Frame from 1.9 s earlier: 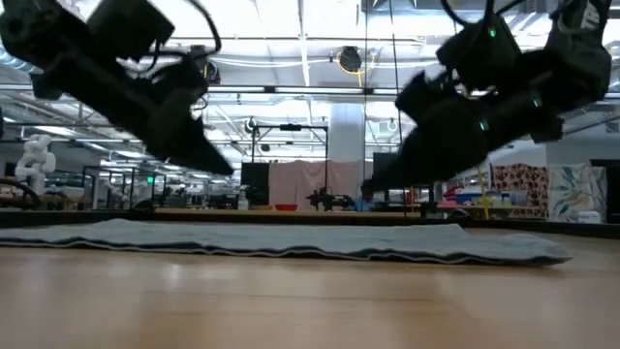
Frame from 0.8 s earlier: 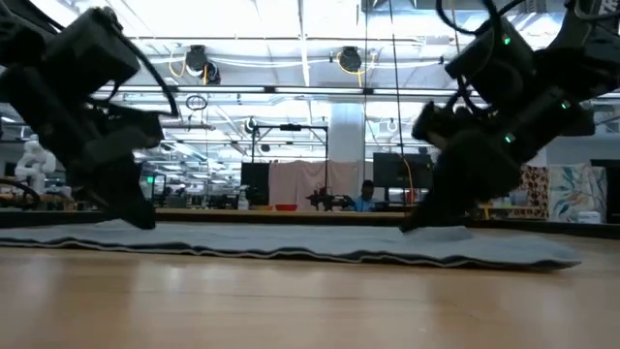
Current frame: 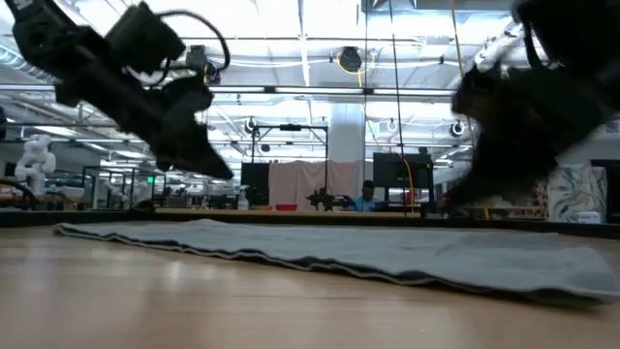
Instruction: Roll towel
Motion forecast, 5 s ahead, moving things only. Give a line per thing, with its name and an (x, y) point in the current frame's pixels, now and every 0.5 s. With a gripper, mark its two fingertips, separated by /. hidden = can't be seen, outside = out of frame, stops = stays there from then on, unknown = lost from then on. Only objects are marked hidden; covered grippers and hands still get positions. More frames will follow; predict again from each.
grey towel: (339, 250) (339, 250) (358, 249) (363, 247) (357, 244) (351, 241) (351, 241) (339, 239) (329, 239) stops
robot's left gripper: (228, 178)/(229, 176) (159, 223)/(161, 222) (213, 223)/(216, 223) (257, 189)/(260, 188) (213, 235)/(214, 235) (239, 226)/(241, 227) (231, 209)/(232, 208) (236, 230)/(238, 231) (259, 205)/(259, 205) (236, 168)/(232, 165) (233, 157)/(229, 154)
robot's right gripper: (431, 204)/(431, 204) (382, 178)/(382, 178) (429, 253)/(429, 253) (408, 215)/(408, 215) (471, 253)/(471, 253) (441, 229)/(441, 230) (450, 230)/(450, 230) (458, 249)/(458, 249) (448, 216)/(448, 216) (518, 230)/(484, 214) (515, 263)/(465, 226)

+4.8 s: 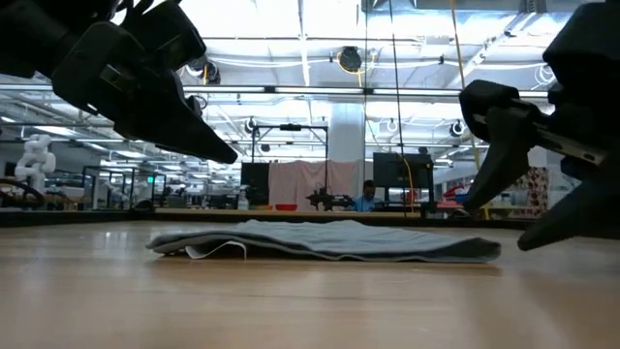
grey towel: (325, 238) (325, 238) (324, 238) (323, 238) (320, 238) (321, 238) (315, 235) (299, 220) (284, 221) (271, 240) (268, 240)
robot's left gripper: (233, 157)/(228, 154) (232, 160)/(228, 157) (232, 160)/(228, 158) (189, 175)/(157, 172) (179, 213)/(133, 224) (183, 259)/(173, 268) (162, 219)/(160, 219) (142, 204)/(141, 204) (75, 144)/(73, 142) (118, 227)/(117, 227) (127, 227)/(123, 225)
robot's right gripper: (516, 246)/(465, 211) (508, 259)/(464, 225) (483, 272)/(447, 245) (466, 269)/(465, 268) (455, 260)/(455, 260) (456, 260)/(456, 260) (482, 250)/(482, 250) (437, 212)/(437, 212) (472, 152)/(472, 153) (421, 219)/(421, 219) (425, 204)/(409, 205)

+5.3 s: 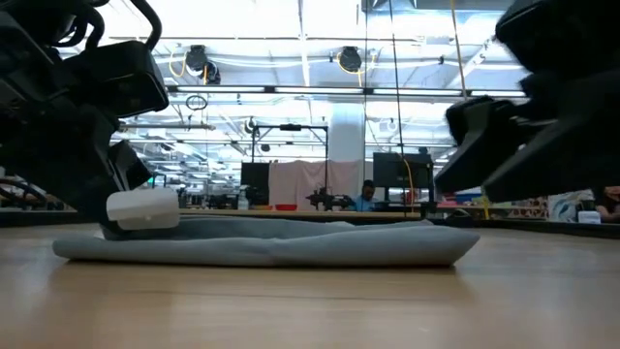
grey towel: (268, 241) (268, 241) (265, 241) (261, 241) (258, 241) (250, 232) (242, 221) (244, 224) stops
robot's left gripper: (129, 230)/(126, 228) (129, 230)/(125, 228) (133, 222)/(128, 219) (133, 139)/(95, 110) (128, 212)/(59, 217) (126, 257)/(105, 263) (48, 188)/(40, 184) (93, 236)/(90, 234) (104, 242)/(103, 239) stops
robot's right gripper: (482, 193)/(437, 187) (463, 239)/(415, 220) (444, 278)/(415, 265) (435, 275)/(420, 269) (432, 276)/(426, 273) (430, 272)/(428, 272) (441, 236)/(440, 237) (400, 227)/(400, 228) (398, 254)/(396, 256) (452, 186)/(415, 170) (493, 167)/(434, 157)

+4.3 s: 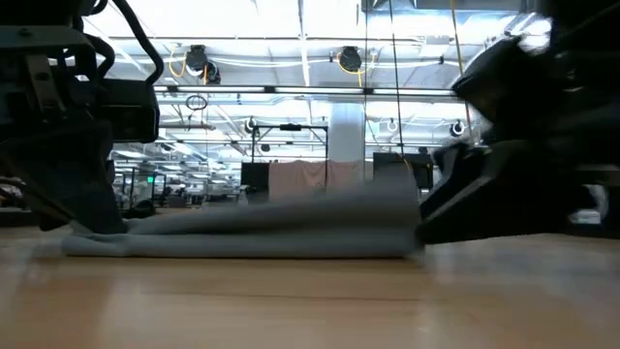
grey towel: (247, 228) (247, 227) (247, 227) (247, 226) (248, 231) (246, 225) (244, 222) (246, 220) (266, 225) (272, 227) (272, 227)
robot's left gripper: (107, 242)/(107, 239) (106, 243)/(106, 240) (106, 242)/(107, 240) (105, 242)/(106, 239) (115, 241)/(115, 235) (146, 227)/(149, 196) (140, 187)/(121, 162) (135, 208)/(126, 205) (145, 185)/(144, 182) (165, 194)/(164, 192) (172, 206)/(169, 189)
robot's right gripper: (417, 235)/(402, 226) (514, 166)/(445, 156) (458, 175)/(397, 159) (387, 223)/(358, 197) (378, 256)/(361, 236) (385, 265)/(369, 250) (387, 268)/(371, 253) (389, 268)/(372, 253) (467, 222)/(425, 214) (437, 234)/(423, 237) (444, 231)/(434, 232)

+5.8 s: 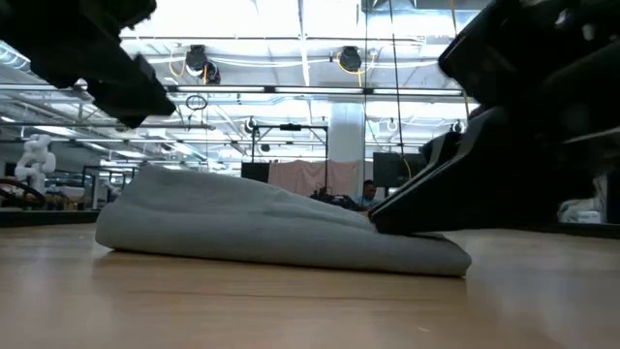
grey towel: (269, 226) (277, 243) (279, 244) (279, 244) (271, 239) (269, 238) (273, 238) (274, 233) (270, 223) (272, 222) (251, 193)
robot's left gripper: (172, 112)/(146, 85) (182, 220)/(181, 220) (184, 238)/(183, 237) (184, 236)/(183, 236) (182, 181)/(180, 179) (174, 180)/(121, 196) (174, 245)/(151, 257) (137, 194)/(135, 192) (156, 189)/(156, 187) (159, 191)/(158, 189) (97, 141)/(95, 136)
robot's right gripper: (373, 224)/(369, 221) (377, 244)/(376, 243) (426, 208)/(412, 201) (437, 263)/(416, 242) (425, 280)/(416, 269) (427, 285)/(421, 277) (432, 291)/(425, 283) (477, 246)/(446, 231) (482, 235)/(425, 201) (419, 267)/(401, 234) (442, 177)/(441, 177)

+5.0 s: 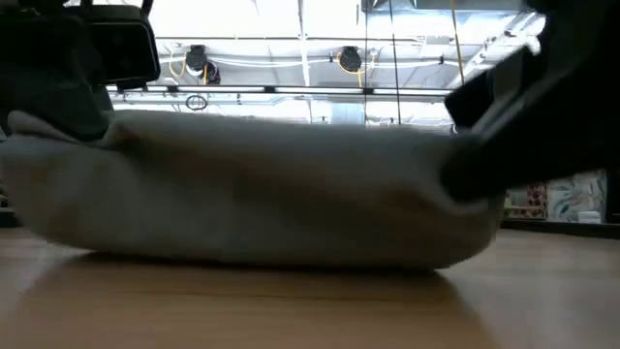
grey towel: (252, 191) (237, 221) (217, 213) (209, 235) (199, 227) (199, 227) (196, 212) (192, 197) (191, 207) (189, 209) (189, 211)
robot's left gripper: (99, 142)/(97, 138) (94, 212)/(92, 209) (12, 161)/(8, 155) (71, 233)/(70, 231) (88, 242)/(84, 235) (93, 252)/(82, 229) (81, 246)/(60, 216) (11, 157)/outside (2, 158)/outside (82, 75)/outside (79, 170)/outside
robot's right gripper: (440, 184)/(438, 185) (407, 244)/(407, 244) (446, 179)/(445, 180) (403, 250)/(402, 251) (425, 198)/(400, 210) (398, 178)/(367, 168) (333, 228)/(330, 227) (332, 211)/(332, 213) (334, 221)/(334, 222) (333, 227)/(333, 231) (333, 228)/(333, 235)

